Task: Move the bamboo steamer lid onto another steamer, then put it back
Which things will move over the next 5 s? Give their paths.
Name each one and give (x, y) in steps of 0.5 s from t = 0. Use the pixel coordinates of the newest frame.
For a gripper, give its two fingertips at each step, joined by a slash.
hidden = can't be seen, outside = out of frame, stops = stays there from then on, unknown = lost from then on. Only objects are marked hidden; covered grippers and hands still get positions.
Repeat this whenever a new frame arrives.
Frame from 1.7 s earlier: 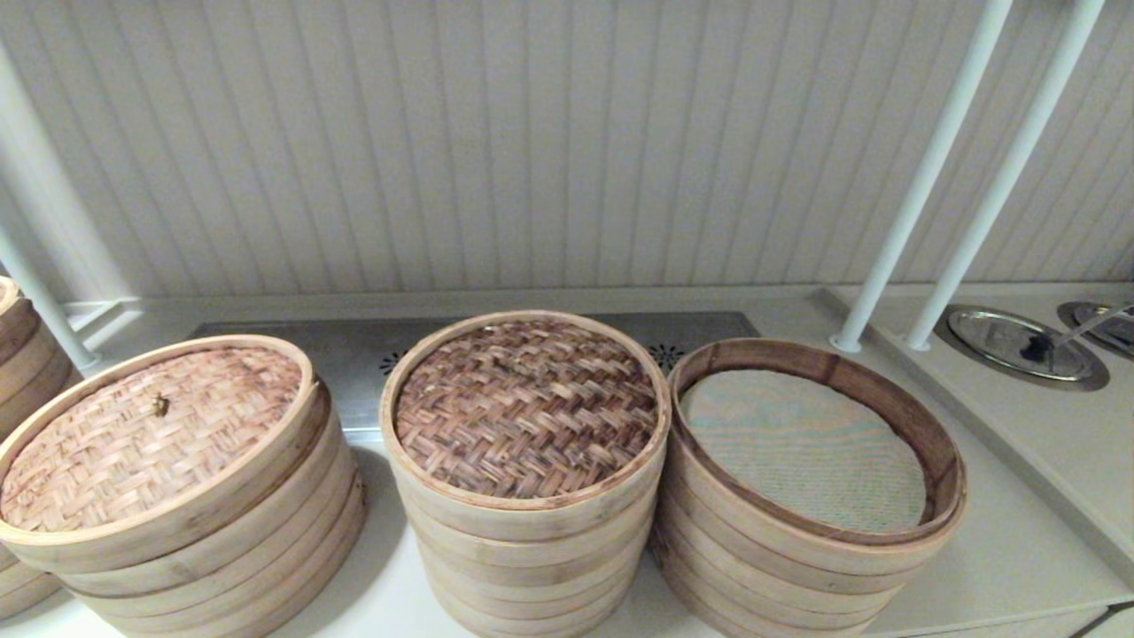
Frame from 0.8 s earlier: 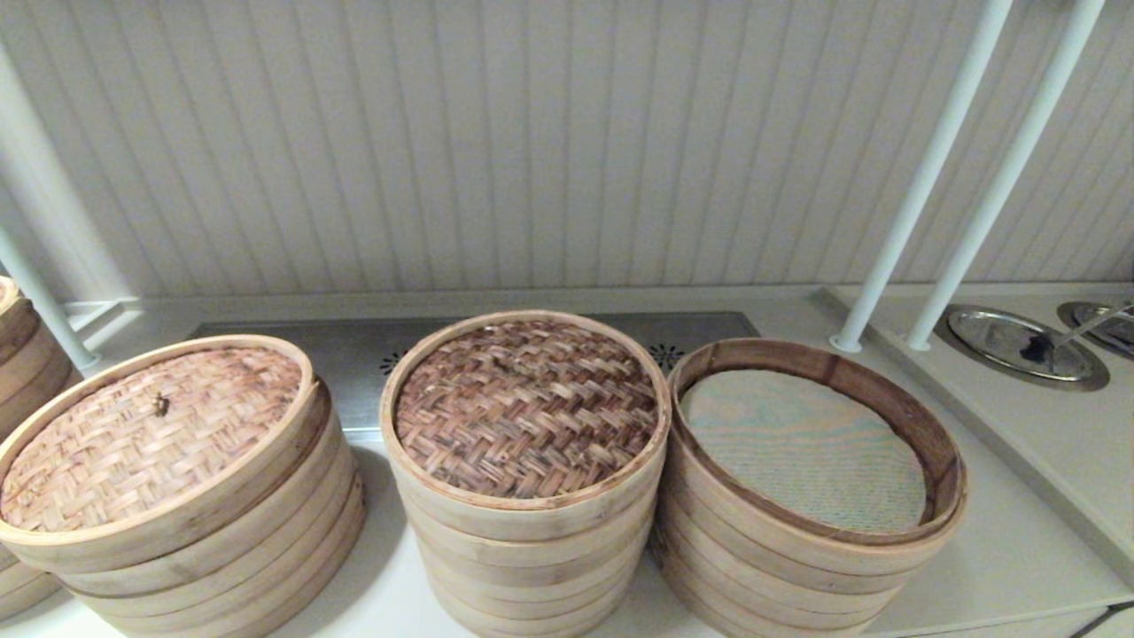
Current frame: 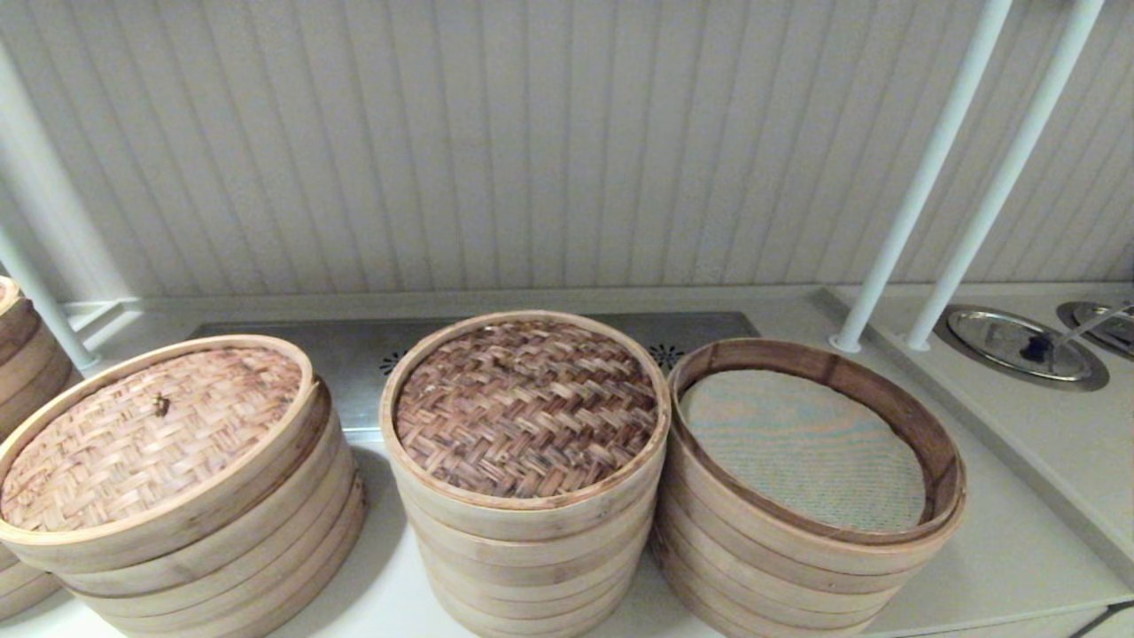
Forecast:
robot's right gripper: outside (1099, 194)/(1101, 194) (741, 256)/(744, 255) (582, 322)/(626, 302) (528, 376)/(599, 339) (505, 393)/(582, 352) (494, 394)/(574, 351) (485, 388)/(567, 346) (503, 380)/(547, 357) (524, 371)/(526, 369) (532, 359)/(535, 358)

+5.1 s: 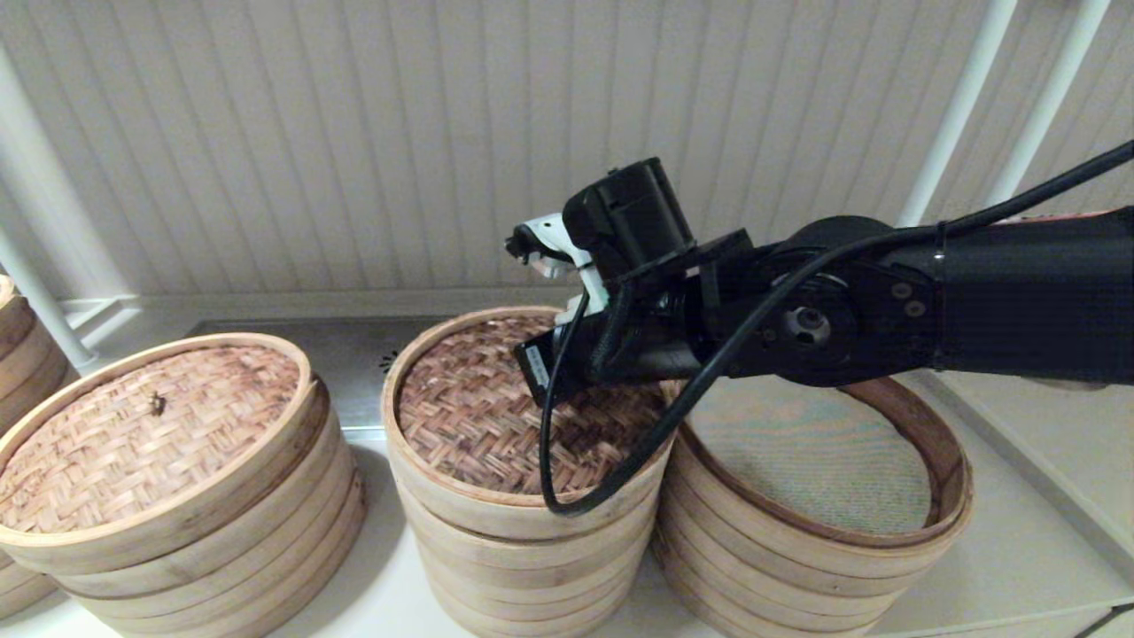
dark woven bamboo steamer lid: (530, 418) (543, 393) (585, 373) (687, 369) (794, 377) (842, 407) (837, 425) (833, 430) stops
robot's right gripper: (534, 354)/(536, 353) (538, 329)/(541, 328) (566, 298)/(569, 296) (675, 305)/(678, 304) (775, 313)/(778, 312) (828, 335)/(831, 334) (824, 356)/(827, 355) (817, 371)/(820, 370) (799, 370)/(835, 363) (859, 309)/(939, 296) (1129, 366)/(1132, 365)

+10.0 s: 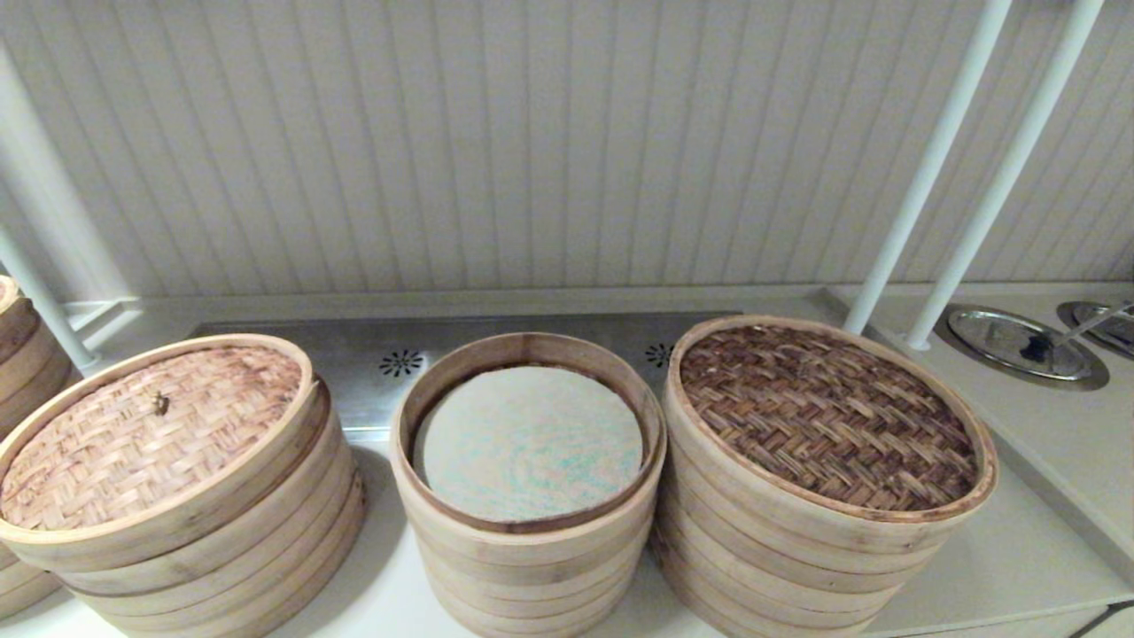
robot's right gripper: outside outside (949, 200)/(953, 200) (867, 259)/(881, 259) (827, 312)/(886, 305) (799, 352)/(875, 336) (782, 374)/(863, 354) (778, 370)/(850, 352) (797, 369)/(803, 368) (798, 365)/(801, 364) (803, 353)/(808, 352)

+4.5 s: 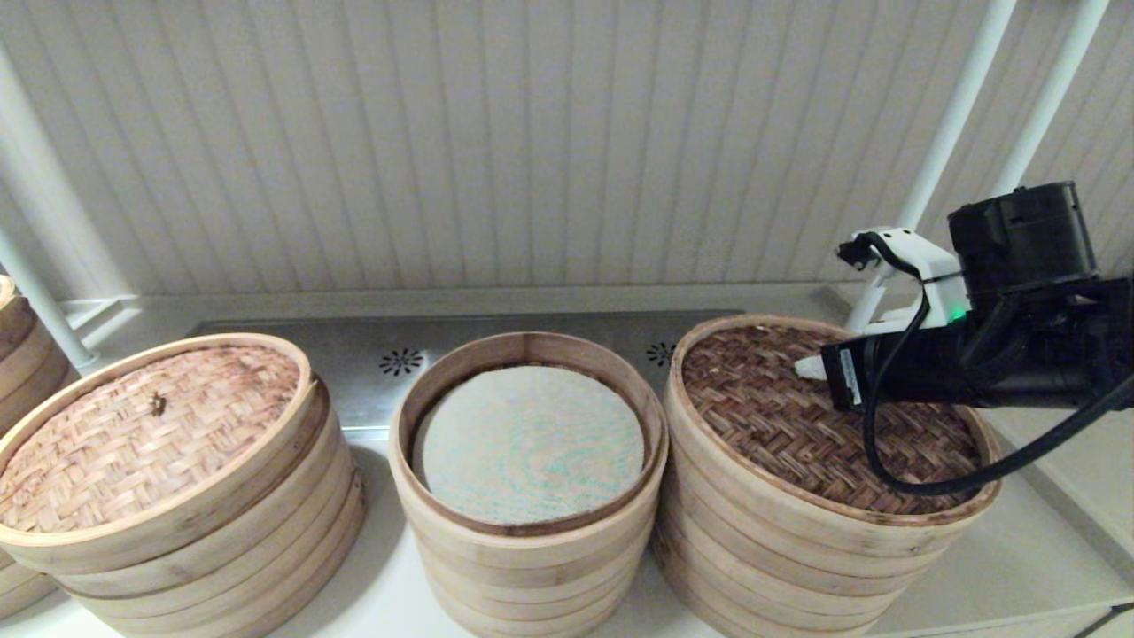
dark woven bamboo steamer lid: (831, 432) (838, 425) (844, 418) (834, 409) (792, 396) (749, 383) (690, 372) (623, 360) (567, 381) (540, 405) (531, 414)
robot's right gripper: (798, 365)/(802, 364) (803, 352)/(808, 351) (810, 344)/(814, 343) (826, 327)/(830, 326) (812, 304)/(816, 303) (738, 300)/(742, 298) (642, 300)/(645, 298) (595, 286)/(599, 284) (545, 312)/(549, 310) (520, 334)/(524, 332) (507, 349)/(510, 347)

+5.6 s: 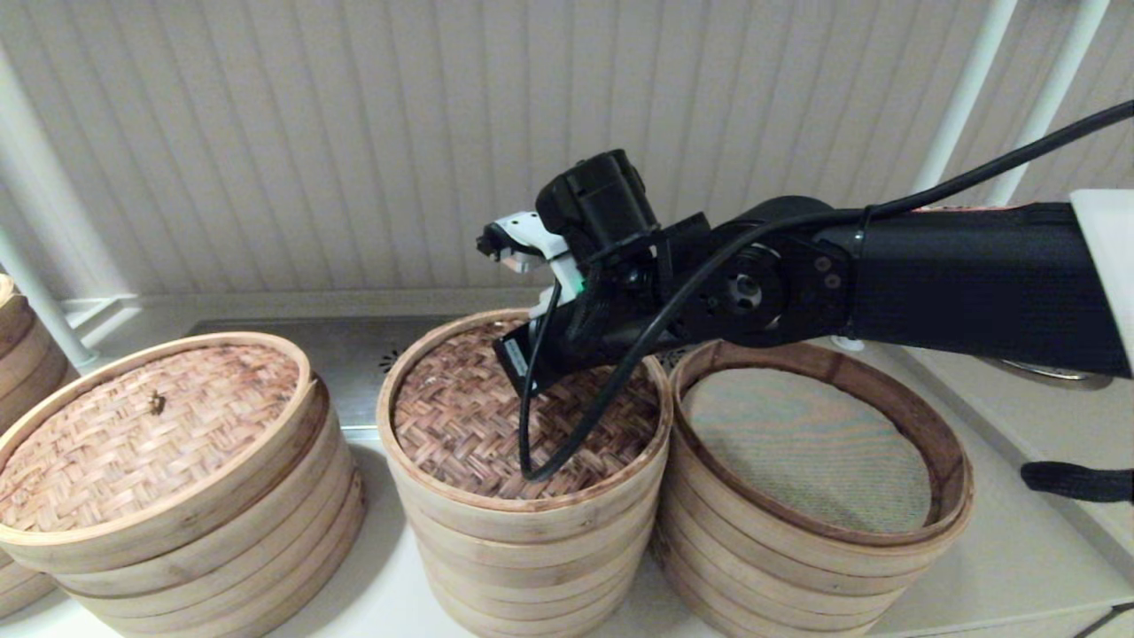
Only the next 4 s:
robot's right gripper: (506, 355)/(510, 353) (498, 361)/(515, 351) (484, 328)/(542, 299) (660, 296)/(702, 277) (1049, 331)/(1054, 330) outside outside outside outside

